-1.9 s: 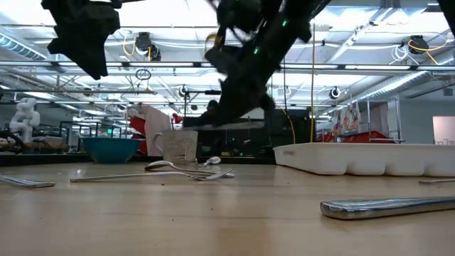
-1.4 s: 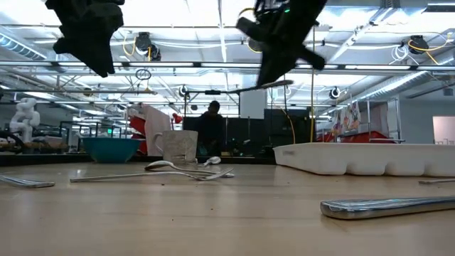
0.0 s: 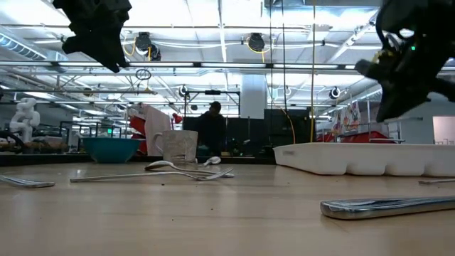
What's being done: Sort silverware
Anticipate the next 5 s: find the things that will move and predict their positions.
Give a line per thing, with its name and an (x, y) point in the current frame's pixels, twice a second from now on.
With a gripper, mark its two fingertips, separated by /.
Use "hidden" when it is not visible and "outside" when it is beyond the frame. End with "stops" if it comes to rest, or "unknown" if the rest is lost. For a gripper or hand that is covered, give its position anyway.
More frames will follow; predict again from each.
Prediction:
silver table knife: (444, 181) (444, 181) (444, 181) (444, 181) (444, 181) (444, 181) (444, 181) (443, 180) (440, 178) hidden (412, 82)
robot's right gripper: (381, 121)/(381, 121) (373, 147)/(373, 147) (374, 157)/(374, 157) (369, 160)/(375, 162) (334, 117)/(345, 123) (420, 101)/(412, 107) outside outside outside outside (441, 71)/(441, 71)

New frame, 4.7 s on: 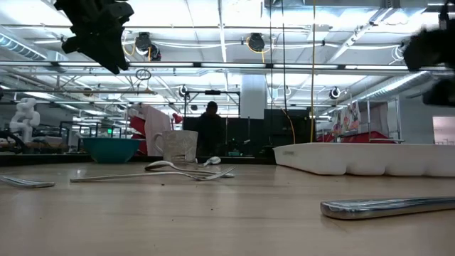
silver table knife: hidden (412, 82) (362, 107) (335, 123) (327, 134) hidden hidden hidden hidden hidden hidden
robot's right gripper: outside (418, 73)/(418, 73) (352, 96)/(352, 96) (330, 116)/(330, 116) (322, 133)/(322, 133) (340, 150)/(340, 150) (333, 158)/(333, 158) (337, 160)/(329, 158) (328, 116)/(317, 115) (399, 92)/(397, 98) outside

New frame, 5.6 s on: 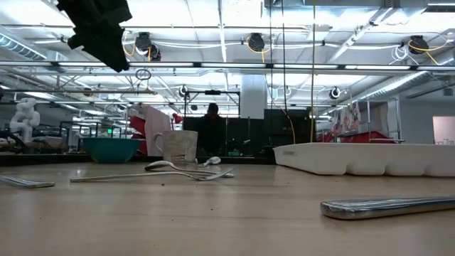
silver knife with ridged handle: (405, 207) (405, 207) (405, 207) (405, 210) (405, 213) (386, 204) (373, 196) stops
silver table knife: hidden hidden hidden hidden (441, 188) (378, 180) (336, 175) (336, 175) (334, 175) (315, 163) (291, 140)
robot's right gripper: outside outside outside outside outside (377, 128)/(377, 128) (293, 116)/(289, 118) (278, 157)/(278, 157) (282, 190)/(282, 189) (270, 174)/(270, 174) (227, 120)/(227, 120)

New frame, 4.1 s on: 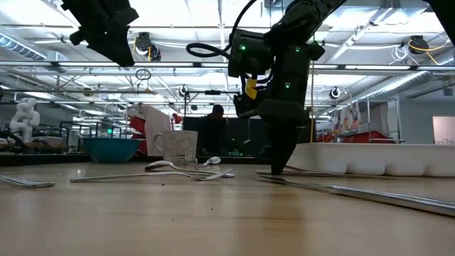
silver table knife: (334, 175) (310, 160) (286, 132) (273, 96) (294, 86) (338, 74) (371, 95) (379, 120) (381, 142) hidden hidden
robot's left gripper: (126, 67)/(133, 66) (126, 67)/(133, 66) (126, 67)/(133, 66) (126, 67)/(133, 66) (126, 67)/(133, 66) (126, 67)/(134, 65) (128, 66)/(136, 63) (128, 67)/(136, 65) (125, 78)/(134, 76) stops
robot's right gripper: (282, 189)/(282, 189) (256, 163)/(256, 163) (221, 107)/(221, 107) (240, 78)/(240, 78) (292, 86)/(292, 86) (332, 73)/(332, 73) (381, 90)/(380, 90) (386, 124)/(386, 124) (394, 147)/(394, 147) (386, 158)/(386, 158) (391, 166)/(391, 166)

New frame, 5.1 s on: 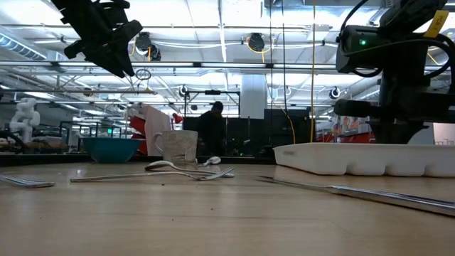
robot's right gripper: (391, 166)/(390, 166) (399, 168)/(381, 166) (374, 130)/(354, 126) (358, 123)/(339, 118) (344, 152)/(327, 148) (342, 157)/(330, 155) (340, 156)/(339, 156) (336, 151)/(336, 151) (339, 144)/(339, 144) (345, 150)/(331, 147) (346, 163)/(334, 161)

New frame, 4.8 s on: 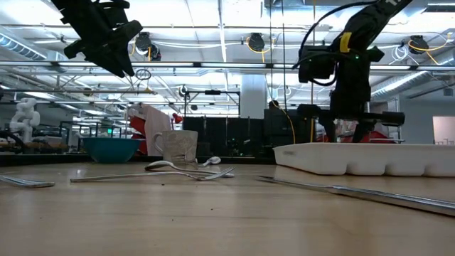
silver table knife: hidden hidden hidden hidden hidden (323, 114) (325, 84) (354, 103) (380, 124) (374, 134) (370, 143)
robot's right gripper: (347, 160)/(333, 158) (341, 162)/(340, 161) (343, 156)/(341, 156) (341, 156)/(339, 155) (335, 145)/(334, 145) (327, 125)/(327, 125) (320, 78)/(320, 78) (381, 101)/(381, 101) (375, 124)/(375, 124) (376, 145)/(376, 145) (376, 150)/(376, 150)

